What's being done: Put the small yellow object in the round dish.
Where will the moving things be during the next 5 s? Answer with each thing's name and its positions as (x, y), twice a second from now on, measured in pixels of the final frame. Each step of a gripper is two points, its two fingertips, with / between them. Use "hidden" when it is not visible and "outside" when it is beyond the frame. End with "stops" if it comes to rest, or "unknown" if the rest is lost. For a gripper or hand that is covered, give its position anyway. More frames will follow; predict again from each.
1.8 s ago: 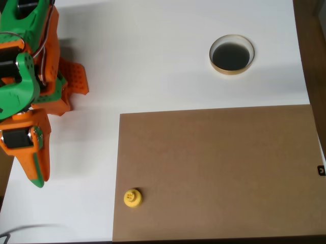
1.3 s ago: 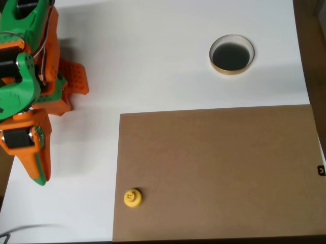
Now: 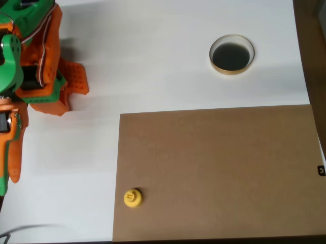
gripper: (14, 185)/(4, 195) (31, 191)/(24, 207) (60, 195)/(59, 214) (86, 189)/(95, 214) (114, 183)/(130, 206) (122, 193)/(137, 215) (131, 192)/(146, 212) (128, 194)/(141, 213) (127, 194)/(133, 203) (140, 177)/(147, 184) (168, 139)/(179, 142)

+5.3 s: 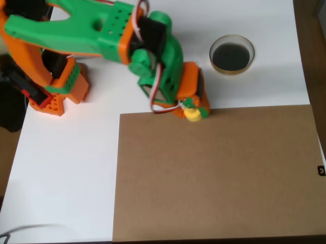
small yellow peg: (193, 113) (211, 79) (220, 53) (231, 40) (239, 48) (237, 46) stops
gripper: (186, 116)/(197, 116) (207, 79)/(217, 77) (215, 60)/(225, 57) (225, 45)/(235, 41) (223, 44)/(240, 37) (216, 64)/(237, 55) (175, 112)/(199, 108) (126, 160)/(143, 167) (79, 177)/(86, 190) (57, 185)/(56, 203) (37, 191)/(25, 212)

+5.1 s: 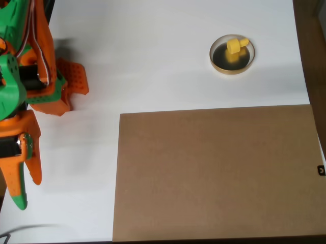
gripper: (38, 187)/(26, 208) (38, 183)/(25, 202) (41, 180)/(40, 182) (46, 178)/(46, 178) (39, 180)/(39, 180) stops

